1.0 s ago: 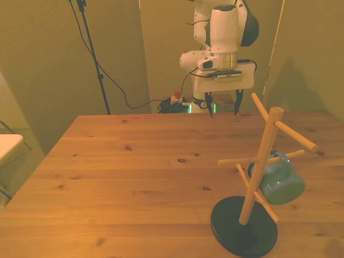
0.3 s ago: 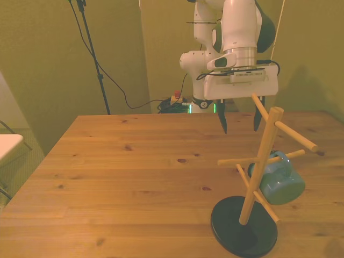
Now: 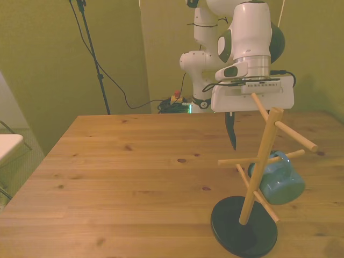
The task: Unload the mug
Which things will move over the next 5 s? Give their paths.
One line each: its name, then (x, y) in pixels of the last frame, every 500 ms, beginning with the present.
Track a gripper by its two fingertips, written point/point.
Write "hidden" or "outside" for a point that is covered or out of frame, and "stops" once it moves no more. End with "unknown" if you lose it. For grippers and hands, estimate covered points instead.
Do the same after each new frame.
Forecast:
blue enamel mug: (278, 179) (278, 179) (278, 179) (278, 179) (279, 180) (285, 181) (294, 183) (298, 179) (304, 172) (315, 166) (309, 150)
wooden mug tree: (257, 180) (257, 180) (257, 180) (257, 180) (257, 180) (259, 180) (264, 181) stops
gripper: (237, 147)/(267, 146) (266, 159)/(298, 156) (271, 173)/(305, 172) (280, 184)/(315, 184) (288, 182)/(315, 182) (294, 179)/(307, 179) (299, 172)/(300, 172) (299, 166)/(300, 166) (307, 152)/(307, 152) (321, 147)/(322, 147) (338, 138)/(338, 137)

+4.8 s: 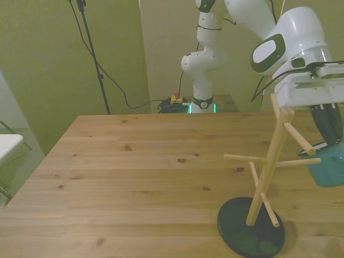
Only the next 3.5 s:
blue enamel mug: (326, 163) (283, 130) (259, 138) (234, 146) (210, 154) stops
gripper: (340, 144)/(340, 144) (297, 116)/(298, 116) (246, 126)/(246, 126) (227, 143)/(227, 143) (223, 147)/(223, 147) (223, 147)/(224, 147) (221, 134)/(231, 136) (232, 119)/(255, 118)

